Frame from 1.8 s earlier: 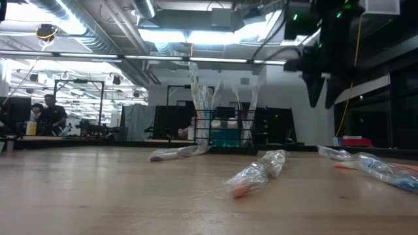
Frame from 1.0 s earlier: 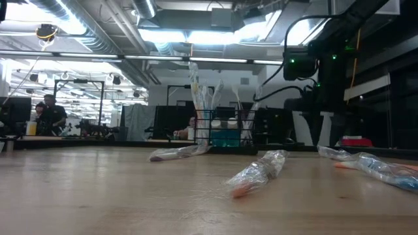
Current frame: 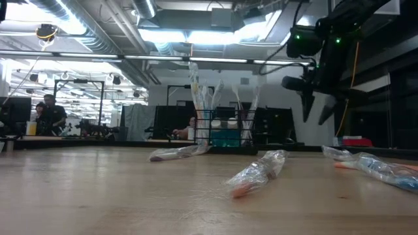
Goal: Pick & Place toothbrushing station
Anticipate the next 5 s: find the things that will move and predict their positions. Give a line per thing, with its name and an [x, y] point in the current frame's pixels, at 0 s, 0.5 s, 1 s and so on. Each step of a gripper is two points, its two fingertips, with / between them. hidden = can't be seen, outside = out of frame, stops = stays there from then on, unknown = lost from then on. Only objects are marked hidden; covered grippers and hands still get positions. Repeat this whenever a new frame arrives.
wrapped gray toothbrush: [339, 155] [339, 155] [339, 155] [340, 155] [329, 146] [289, 98] [265, 50] [252, 80] [243, 105] stops
robot's right gripper: [305, 120]/[320, 123] [331, 130]/[350, 131] [322, 148]/[340, 149] [324, 158]/[342, 158] [326, 156]/[327, 156] [297, 74]/[297, 74] [268, 24]/[268, 24] [247, 55]/[247, 55] [238, 87]/[238, 87] [233, 48]/[243, 57] [206, 26]/[214, 42]

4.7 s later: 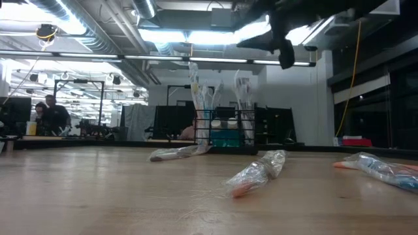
wrapped gray toothbrush: [179, 153] [179, 153] [179, 153] [179, 153] [179, 152] hidden hidden hidden hidden hidden [248, 9]
robot's left gripper: outside outside [120, 73]/[130, 63] [157, 140]/[169, 136] [150, 169]/[162, 169] [143, 142]/[145, 141] outside outside outside outside outside
robot's right gripper: [230, 28]/[237, 43] [199, 29]/[209, 42] outside outside outside outside outside outside outside outside outside

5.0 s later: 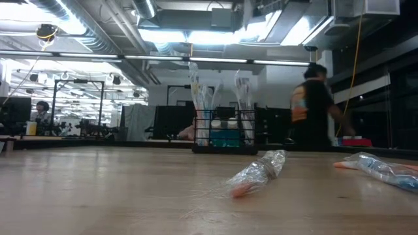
wrapped gray toothbrush: [248, 9] [251, 73] [249, 90] [248, 108] stops
robot's left gripper: outside outside outside outside outside outside outside [80, 55]/[89, 43] outside outside [20, 175]/[62, 160]
robot's right gripper: outside [252, 47]/[253, 48] [251, 68]/[252, 69] [246, 98]/[247, 98] [236, 88]/[251, 96] [236, 83]/[252, 93] [251, 45]/[265, 55] outside/[287, 15] outside outside outside

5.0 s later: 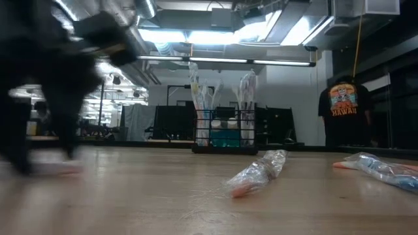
wrapped orange toothbrush: [38, 166] [77, 164] [108, 161] [108, 161] [116, 162] [125, 162] [140, 161] [149, 161] [149, 161] [160, 157] [208, 89]
robot's left gripper: [20, 175]/[62, 160] [213, 60]/[233, 26] outside [20, 31]/[51, 20] [1, 113]/[35, 104] [53, 177]/[75, 174] [161, 137]/[172, 134] [148, 141]/[165, 134] [162, 142]/[179, 135] [171, 161]/[184, 156] [248, 77]/[249, 76]

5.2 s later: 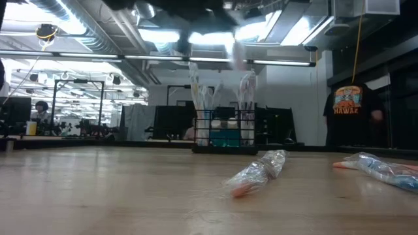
wrapped orange toothbrush: [234, 44] [200, 75] [202, 95] [202, 108] [206, 114] stops
wrapped orange toothbrush: [258, 174] [258, 174] [258, 174] [258, 174] [258, 174] [258, 174] [258, 174] [258, 174] [266, 168] [270, 79] [236, 42]
robot's left gripper: [239, 29]/[240, 28] [194, 53]/[194, 53] [202, 65]/[203, 65] [204, 78]/[205, 78] [210, 88]/[216, 85] [216, 32]/[225, 24] [211, 58]/[222, 43] [266, 137]/[283, 128] [274, 174]/[288, 169] [292, 81]/[292, 81] [232, 4]/[232, 4]

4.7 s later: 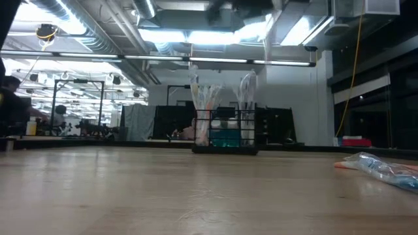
wrapped orange toothbrush: [270, 27] [212, 52] [193, 74] [199, 82] [200, 94] [202, 105] stops
robot's left gripper: [275, 13]/[275, 13] [216, 31]/[216, 31] [192, 61]/[192, 61] [203, 62]/[203, 62] [213, 69]/[213, 69] [204, 85]/[204, 85] [200, 85]/[207, 83] [224, 52]/[234, 41] [297, 77]/[315, 60] [356, 132]/[382, 120] [312, 144]/[334, 138]

